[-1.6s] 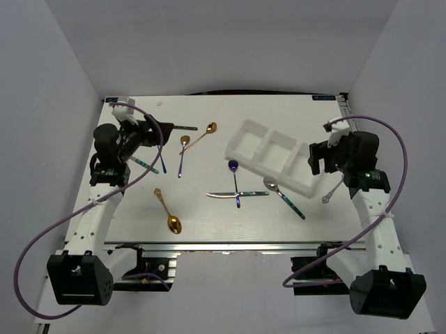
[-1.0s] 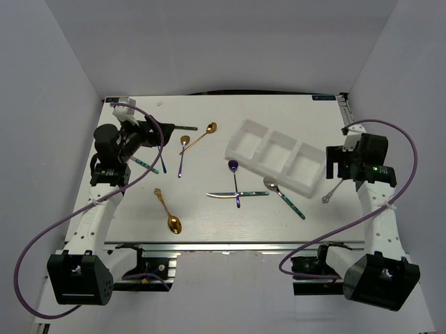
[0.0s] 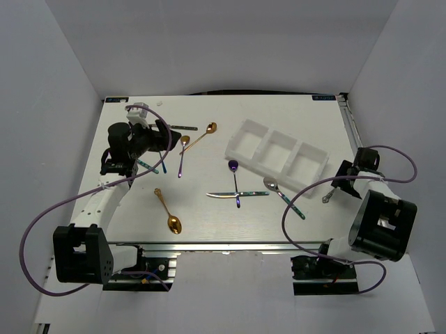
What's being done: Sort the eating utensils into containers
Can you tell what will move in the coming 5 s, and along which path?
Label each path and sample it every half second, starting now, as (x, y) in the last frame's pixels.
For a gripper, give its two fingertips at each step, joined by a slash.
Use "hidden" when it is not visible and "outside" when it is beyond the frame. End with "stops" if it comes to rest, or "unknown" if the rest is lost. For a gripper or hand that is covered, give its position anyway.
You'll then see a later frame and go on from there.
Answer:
ornate silver fork: (339, 184) (339, 182) (339, 179) (340, 175) (328, 165) (315, 157) (310, 153) (305, 159) stops
robot's left gripper: (163, 133)/(180, 134) (162, 133)/(180, 134) (162, 132)/(180, 134) (161, 133)/(179, 135) (163, 133)/(180, 135) (165, 134)/(182, 136) (167, 134)/(184, 136) (178, 141)/(194, 143) (183, 161)/(200, 159) (162, 147)/(180, 142) (153, 148)/(168, 144)
robot's right gripper: (337, 187)/(353, 194) (334, 178)/(347, 185) (340, 181)/(341, 182) (345, 169)/(345, 169) (337, 142)/(337, 142) (313, 141)/(313, 141) (310, 146)/(314, 147) (292, 146)/(310, 142) (276, 171)/(284, 156) (278, 171)/(287, 154) (281, 172)/(290, 155)

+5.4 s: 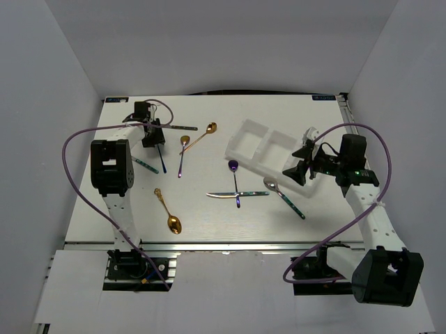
blue fork: (160, 151) (160, 151) (158, 152) (160, 148) (198, 143) (263, 144) (298, 140) (311, 146) (307, 150) (307, 155) (307, 155)
robot's left gripper: (154, 146)/(163, 143) (155, 146)/(160, 145) (157, 146)/(157, 146) (161, 145)/(161, 145) (193, 131)/(193, 131) (276, 135)/(276, 135) (308, 130)/(308, 130) (315, 136)/(315, 136) (312, 140)/(312, 140) (307, 141)/(316, 145) (282, 124)/(294, 130)
robot's right gripper: (282, 171)/(292, 154) (288, 169)/(298, 153) (290, 168)/(301, 153) (293, 167)/(304, 152) (297, 165)/(310, 150) (314, 158)/(330, 147) (317, 157)/(334, 146) (317, 158)/(333, 148) (317, 158)/(333, 148) (317, 158)/(333, 148) (314, 162)/(329, 151)

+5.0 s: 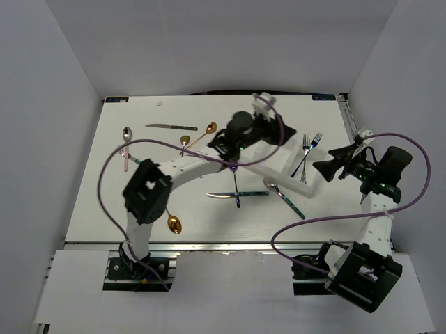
green-handled fork: (137, 161) (137, 161) (137, 161) (137, 161) (137, 161) (140, 163) (156, 152) (176, 153) (254, 150) (305, 148) (314, 147)
pink-handled spoon: (127, 149) (127, 149) (127, 149) (127, 149) (127, 149) (131, 148) (166, 138) (174, 140) stops
dark-handled knife: (171, 127) (171, 127) (171, 127) (171, 127) (171, 127) (171, 127) (177, 118) (183, 115) stops
robot's left gripper: (282, 124)/(294, 130) (157, 154)/(169, 147) (135, 162)/(143, 153) (132, 163)/(140, 154) (134, 162)/(139, 158) (138, 163)/(139, 161) (154, 150)/(156, 149) (176, 151)/(177, 149) (254, 147)/(255, 146) (310, 150)/(311, 150) (314, 145)/(316, 146)
robot's right gripper: (314, 162)/(329, 151) (303, 165)/(316, 153) (297, 167)/(310, 155) (297, 168)/(310, 155) (297, 168)/(310, 155) (298, 167)/(310, 154) (298, 167)/(311, 153) (300, 166)/(314, 152) (310, 161)/(327, 148) (321, 158)/(339, 147) (320, 158)/(339, 147)

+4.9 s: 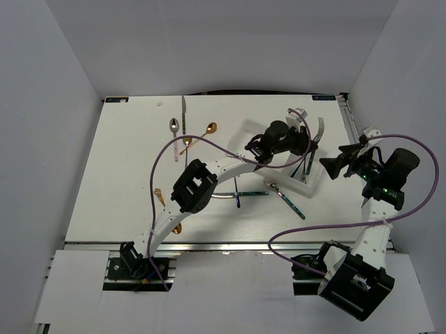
green-handled fork: (315, 146) (312, 149) (311, 156) stops
green-handled knife: (238, 194) (238, 194) (238, 194) (238, 194) (238, 194) (238, 194) (238, 194) (238, 194) (238, 188) (242, 161) (258, 139)
robot's left gripper: (316, 145)/(317, 146) (313, 148)/(315, 149) (309, 151)/(316, 154) (284, 126)/(296, 134) (183, 133)/(200, 134) (159, 145)/(180, 146) (155, 144)/(177, 146) (153, 144)/(175, 145) (151, 143)/(173, 144) stops
robot's right gripper: (321, 158)/(339, 147) (320, 159)/(338, 148) (319, 159)/(337, 148) (315, 163)/(330, 148) (262, 193)/(264, 173) (243, 192)/(243, 173) (242, 200)/(242, 183) (242, 197)/(242, 186) (241, 195)/(241, 193) (232, 175)/(232, 174) (265, 138)/(267, 137)

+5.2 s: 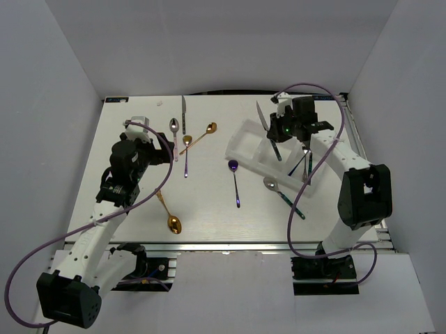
dark-handled knife: (183, 115) (183, 115) (183, 115) (183, 115) (183, 115) (183, 115) (183, 115) (185, 114) (189, 111) (199, 103) (236, 109)
green-handled knife: (269, 131) (278, 129) (278, 132) (277, 145) stops
robot's left gripper: (150, 142)/(172, 142) (150, 142)/(172, 143) (150, 142)/(173, 143) (167, 149)/(187, 150) (180, 124)/(197, 121) (178, 117)/(192, 115) (180, 118)/(189, 117) (182, 118)/(187, 118) (185, 118)/(187, 118) (191, 100)/(193, 100) (239, 120)/(241, 120)
robot's right gripper: (268, 136)/(270, 135) (277, 134)/(279, 133) (274, 133)/(281, 132) (255, 148)/(265, 133) (264, 170)/(268, 152) (265, 171)/(269, 152) (265, 171)/(270, 151) (265, 171)/(270, 151) (267, 169)/(273, 150) (272, 168)/(278, 149) (300, 155)/(314, 139)

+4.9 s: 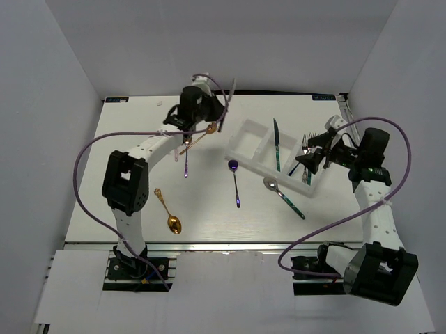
dark-handled knife: (227, 105) (264, 124) (280, 130) (280, 132) (280, 138) (275, 140) stops
robot's left gripper: (226, 110)/(227, 110) (268, 131)/(270, 132) (278, 135)/(280, 135) (278, 136)/(279, 137) (276, 138)/(280, 139) (271, 138)/(282, 140) (232, 118)/(250, 123) (180, 150)/(201, 156) (171, 149)/(193, 156) (169, 148)/(191, 154) (168, 149)/(190, 155)
robot's right gripper: (295, 157)/(307, 140) (302, 156)/(315, 141) (301, 156)/(314, 141) (301, 156)/(314, 142) (301, 156)/(314, 142) (300, 160)/(311, 145) (274, 182)/(281, 164) (277, 197)/(286, 179) (281, 207)/(291, 191) (283, 208)/(290, 196) (284, 204)/(285, 202)

